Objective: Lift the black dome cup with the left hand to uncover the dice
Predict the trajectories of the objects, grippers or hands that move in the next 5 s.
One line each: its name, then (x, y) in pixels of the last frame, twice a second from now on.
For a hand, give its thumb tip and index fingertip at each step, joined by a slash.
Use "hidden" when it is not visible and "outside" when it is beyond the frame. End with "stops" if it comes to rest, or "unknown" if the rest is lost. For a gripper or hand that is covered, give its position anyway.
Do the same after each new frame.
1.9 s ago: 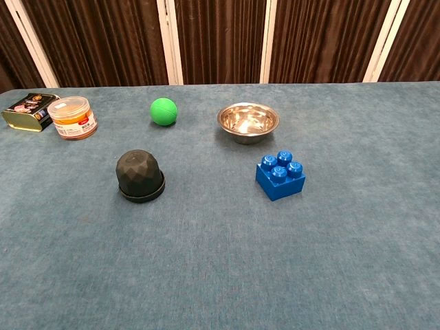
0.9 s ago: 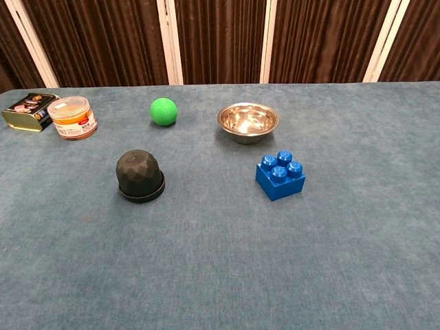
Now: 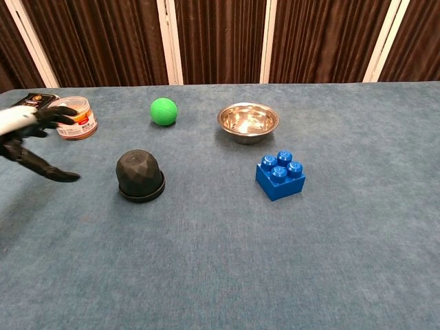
black dome cup: (139, 173) (139, 173) (139, 173) (139, 173) (141, 175) (134, 142) (104, 89) (105, 93) (126, 130) (70, 73) (31, 19)
black round base tray: (142, 186) (142, 186) (142, 186) (142, 186) (144, 187) (138, 153) (104, 95) (112, 107) (137, 149) (78, 85) (36, 28)
left robot hand: (78, 177)/(76, 113) (122, 196)/(122, 133) (135, 200)/(133, 137) (144, 205)/(143, 144) (147, 204)/(146, 153) (140, 173)/(140, 121) (101, 124)/(116, 61) (108, 131)/(110, 60) (127, 169)/(132, 98) outside outside

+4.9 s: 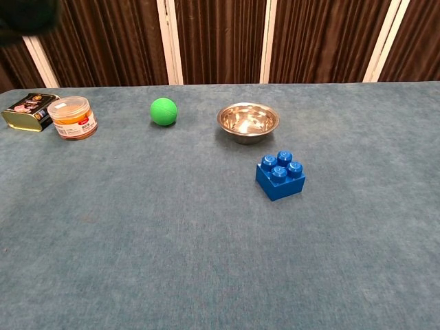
black dome cup: (24, 8) (59, 60) (64, 104) (96, 137) (115, 159) (119, 173) (117, 174) (117, 176) (120, 169) (148, 141) (184, 175)
black round base tray: (26, 15) (77, 80) (75, 122) (102, 150) (120, 172) (123, 186) stops
left robot hand: outside (78, 102)/(57, 43) (71, 139)/(64, 71) (101, 167)/(100, 111) (120, 187)/(121, 137) (120, 194)/(131, 151) (114, 185)/(126, 144) (116, 189)/(130, 151) (119, 180)/(132, 146) (148, 153)/(159, 115) (184, 190)/(195, 152)

